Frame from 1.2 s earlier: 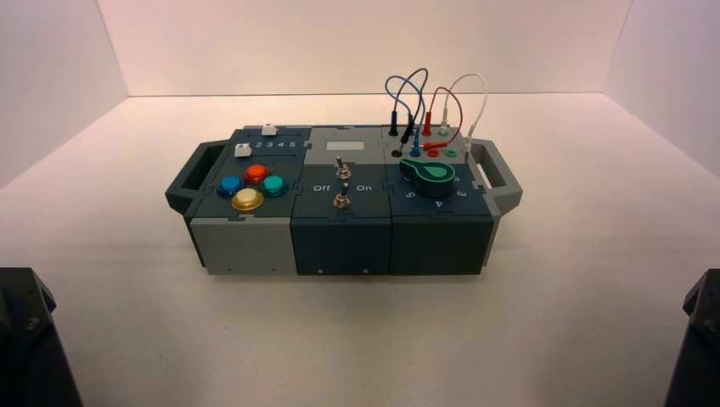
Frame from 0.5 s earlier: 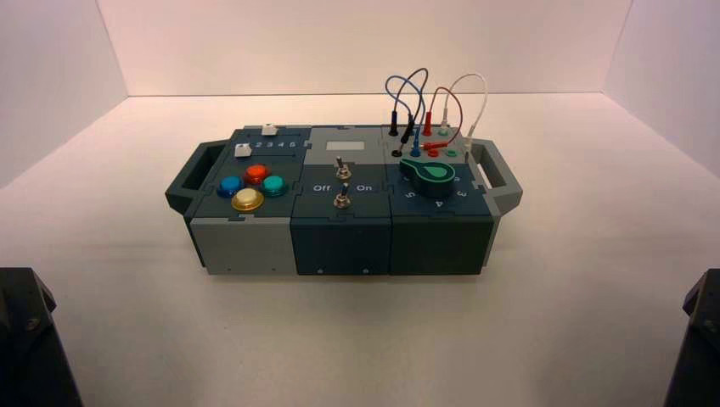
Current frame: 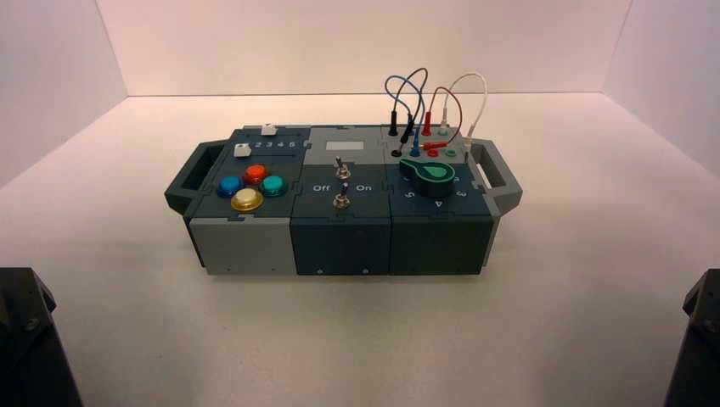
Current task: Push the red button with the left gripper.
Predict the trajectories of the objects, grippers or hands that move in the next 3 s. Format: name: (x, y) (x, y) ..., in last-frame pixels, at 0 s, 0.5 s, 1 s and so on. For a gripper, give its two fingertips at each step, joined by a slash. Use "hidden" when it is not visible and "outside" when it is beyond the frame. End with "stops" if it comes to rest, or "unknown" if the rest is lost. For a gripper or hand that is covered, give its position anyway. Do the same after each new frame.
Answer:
robot's left gripper: outside outside outside (208, 63)/(208, 63) (256, 120)/(256, 120) (257, 156)/(257, 156) (257, 168)/(257, 168)
robot's right gripper: outside (468, 34)/(469, 33) (458, 46)/(459, 46) (452, 46)/(452, 46) (451, 54)/(451, 53) stops

